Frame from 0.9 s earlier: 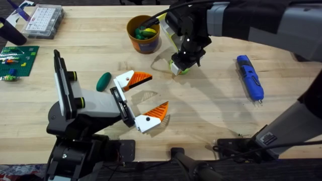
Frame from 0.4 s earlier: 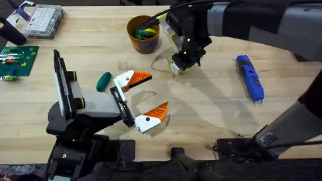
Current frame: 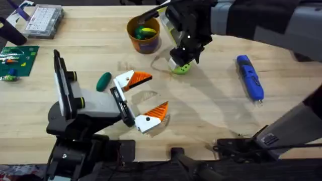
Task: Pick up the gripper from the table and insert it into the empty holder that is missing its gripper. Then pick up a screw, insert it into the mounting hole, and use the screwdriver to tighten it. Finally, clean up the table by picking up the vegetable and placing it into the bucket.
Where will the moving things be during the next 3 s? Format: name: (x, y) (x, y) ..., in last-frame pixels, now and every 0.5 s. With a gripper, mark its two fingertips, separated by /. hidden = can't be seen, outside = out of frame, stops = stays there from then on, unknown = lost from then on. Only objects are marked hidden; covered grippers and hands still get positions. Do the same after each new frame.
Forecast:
right gripper: (173, 69)/(177, 66) (167, 62)/(172, 60) (165, 61)/(170, 59) (167, 62)/(172, 60) (167, 65)/(172, 63) (169, 65)/(173, 63) (171, 59)/(176, 57)

